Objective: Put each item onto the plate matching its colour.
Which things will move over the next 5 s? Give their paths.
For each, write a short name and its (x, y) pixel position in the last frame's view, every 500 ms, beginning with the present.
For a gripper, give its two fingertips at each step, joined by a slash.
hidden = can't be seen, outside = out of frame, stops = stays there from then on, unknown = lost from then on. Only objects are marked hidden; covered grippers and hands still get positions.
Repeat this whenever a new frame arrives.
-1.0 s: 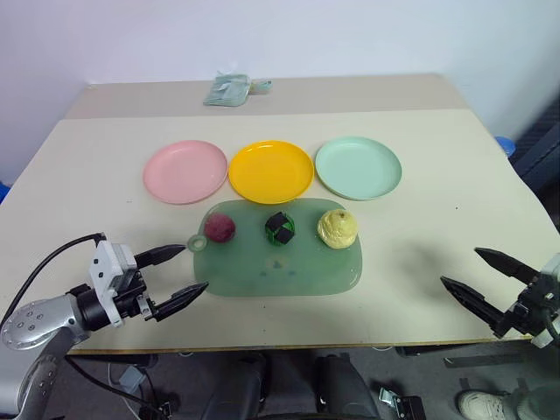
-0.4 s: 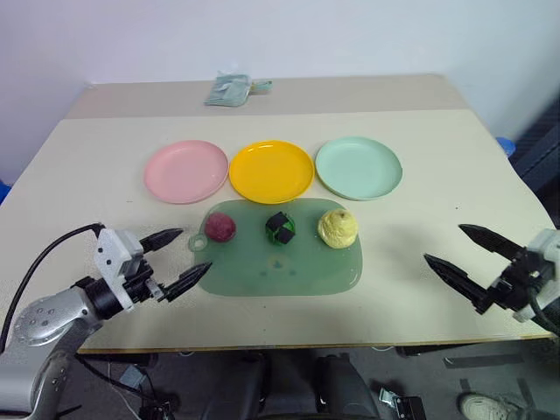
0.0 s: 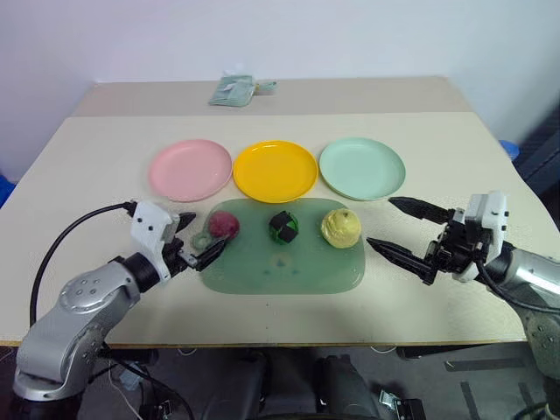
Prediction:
dark red round fruit: (223, 226) (226, 224) (222, 221) (208, 187) (187, 155) (202, 172) (189, 183) stops
green and black ball: (283, 228) (285, 227) (285, 227) (285, 227) (285, 227) (283, 227) (274, 227) (278, 227) (278, 227) (275, 210) (271, 183)
left gripper: (196, 214)/(228, 236) (187, 220)/(220, 235) (205, 216)/(236, 231) (192, 186)/(220, 193) (175, 152)/(201, 156) (232, 172)/(259, 195) (231, 207)/(247, 240) (200, 241)/(212, 282) (197, 249)/(212, 292) (200, 245)/(218, 288) (201, 239)/(222, 280)
right gripper: (388, 199)/(366, 239) (365, 197)/(350, 240) (363, 191)/(347, 234) (364, 194)/(347, 236) (366, 192)/(347, 232) (368, 202)/(349, 241) (339, 186)/(318, 228) (299, 192)/(276, 227) (285, 207)/(267, 237) (279, 197)/(266, 223) (275, 171)/(265, 190)

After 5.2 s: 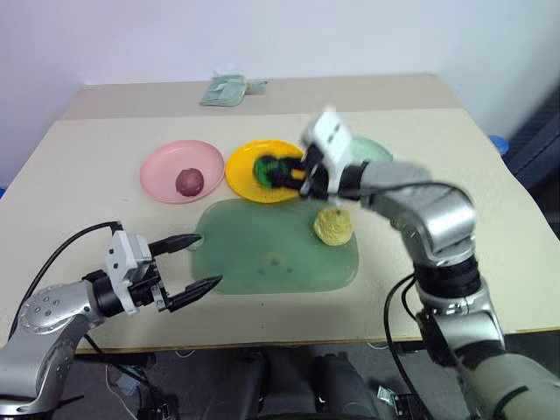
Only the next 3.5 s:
dark red round fruit: (190, 182) (182, 184) stops
green and black ball: (269, 171) (305, 146) (325, 158) stops
yellow pear: (333, 226) (328, 225) (325, 224) (326, 227) (320, 220) (296, 186) (256, 157) (232, 158)
left gripper: (202, 236)/(223, 276) (204, 224)/(228, 261) (207, 217)/(232, 255) (213, 220)/(235, 257) (213, 225)/(233, 262) (202, 227)/(228, 258) (185, 222)/(220, 244) (169, 223)/(207, 241)
right gripper: (273, 160)/(265, 177) (316, 135)/(299, 150) (349, 146)/(325, 165) (344, 175)/(323, 199) (324, 201)/(304, 225) (301, 174)/(278, 195) (271, 148)/(247, 163) (278, 137)/(252, 157)

